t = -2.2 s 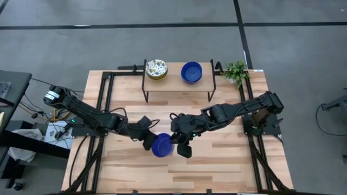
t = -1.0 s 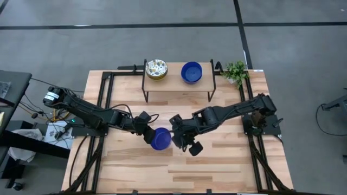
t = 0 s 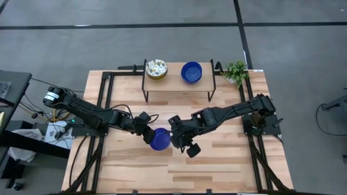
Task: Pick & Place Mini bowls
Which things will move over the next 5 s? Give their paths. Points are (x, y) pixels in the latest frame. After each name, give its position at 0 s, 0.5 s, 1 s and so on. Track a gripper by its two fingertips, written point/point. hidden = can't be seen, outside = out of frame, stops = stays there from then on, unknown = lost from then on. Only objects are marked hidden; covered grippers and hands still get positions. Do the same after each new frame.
blue mini bowl: (159, 139) (159, 139) (159, 139) (159, 142) (161, 144) (163, 146) (164, 147) (165, 146) (166, 144) (172, 142) (177, 138)
robot's left gripper: (155, 132)/(155, 132) (155, 132)/(155, 132) (155, 132)/(155, 132) (154, 135)/(154, 135) (156, 136)/(156, 136) (159, 138)/(159, 138) (160, 139)/(160, 139) (161, 139)/(161, 139) (160, 138)/(162, 140) (160, 136)/(162, 140) (157, 136)/(158, 141)
robot's right gripper: (176, 143)/(174, 141) (176, 144)/(174, 141) (178, 146)/(176, 143) (180, 147)/(179, 144) (178, 151)/(176, 149) (174, 154)/(171, 152) (174, 152)/(172, 150) (175, 151)/(175, 151) (174, 151)/(174, 151) (182, 151)/(182, 151) (185, 148)/(185, 148)

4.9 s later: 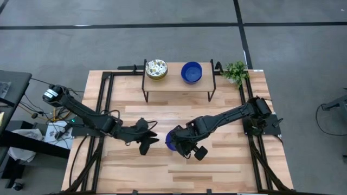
blue mini bowl: (177, 140) (178, 131) (180, 122) (185, 113) (187, 107) (187, 103) (192, 84) (194, 69) (192, 69) (192, 72) (192, 73)
robot's right gripper: (185, 148)/(185, 148) (185, 146)/(185, 146) (187, 133)/(187, 132) (190, 125)/(190, 125) (191, 119)/(191, 119) (191, 115)/(191, 115) (193, 96)/(193, 96) (195, 77)/(195, 77) (193, 77)/(193, 77) (192, 80)/(192, 80) (192, 81)/(192, 81)

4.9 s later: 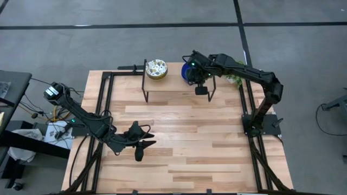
robot's left gripper: (155, 137)/(156, 142) (155, 137)/(156, 142) (155, 137)/(156, 142) (154, 138)/(155, 143) (134, 131)/(132, 138) (125, 119)/(123, 125) (127, 122)/(124, 127) (129, 130)/(127, 134) (127, 129)/(124, 134) (129, 132)/(126, 137) (129, 132)/(127, 137)
robot's right gripper: (192, 81)/(192, 81) (192, 82)/(192, 79) (190, 72)/(190, 69) (194, 79)/(195, 76) (184, 99)/(184, 96) (203, 109)/(202, 106) (224, 117)/(223, 114) (228, 120)/(227, 117) (226, 123)/(224, 120) (222, 125)/(221, 123) (221, 127)/(221, 125)

